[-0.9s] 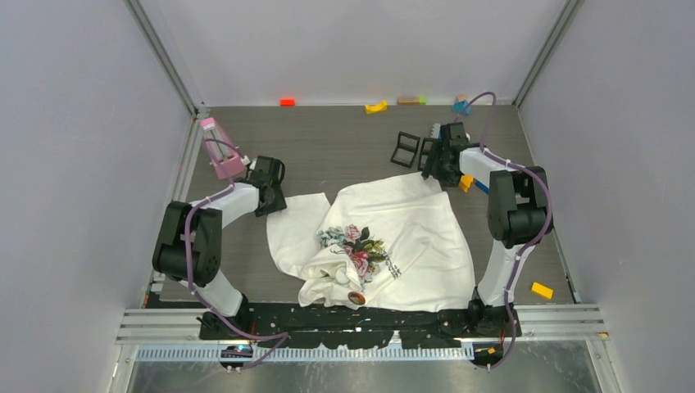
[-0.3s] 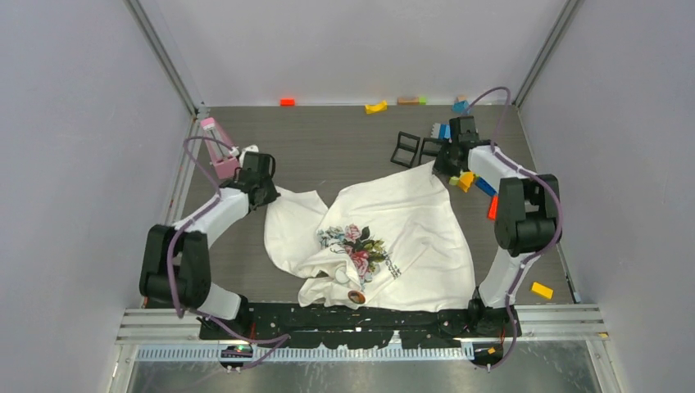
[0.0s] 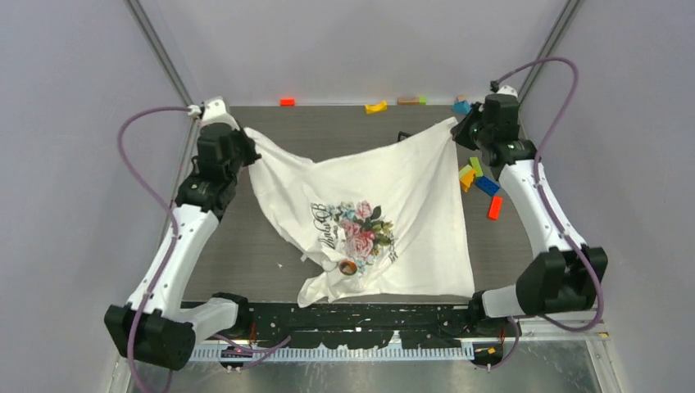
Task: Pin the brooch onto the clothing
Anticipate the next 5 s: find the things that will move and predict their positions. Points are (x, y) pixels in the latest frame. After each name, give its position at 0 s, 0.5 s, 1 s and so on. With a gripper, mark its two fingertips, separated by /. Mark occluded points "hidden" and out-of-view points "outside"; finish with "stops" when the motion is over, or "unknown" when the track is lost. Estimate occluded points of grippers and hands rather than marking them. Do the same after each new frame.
white floral T-shirt with brooches: (368, 214) (349, 148) (344, 157) (362, 190) (380, 221) stops
robot's left gripper: (249, 141)/(250, 141) (176, 83)/(177, 83) (105, 84)/(107, 84) (215, 25)/(217, 25) (286, 105)/(314, 109) (270, 153)/(300, 148) (265, 233)/(291, 222) (275, 247)/(294, 239) (276, 260)/(292, 252) (283, 256)/(284, 256) (276, 257)/(277, 256)
robot's right gripper: (455, 131)/(455, 131) (524, 79)/(524, 79) (602, 99)/(602, 99) (543, 75)/(543, 75) (478, 131)/(503, 142) (475, 112)/(502, 126) (442, 167)/(464, 183) (437, 205)/(457, 222) (438, 205)/(456, 222) stops

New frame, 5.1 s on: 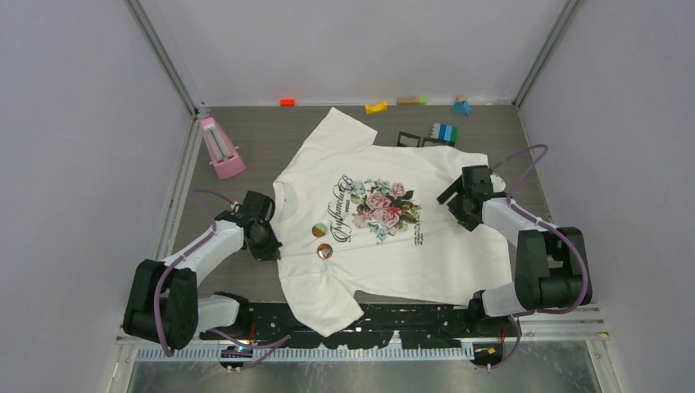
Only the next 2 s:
robot's left gripper: (276, 257)/(277, 256) (258, 248)/(287, 235) (227, 167)/(263, 163) (210, 174)/(249, 171) unknown
robot's right gripper: (443, 203)/(461, 221) (446, 205)/(468, 222) (458, 159)/(487, 171) (455, 174)/(485, 183) unknown

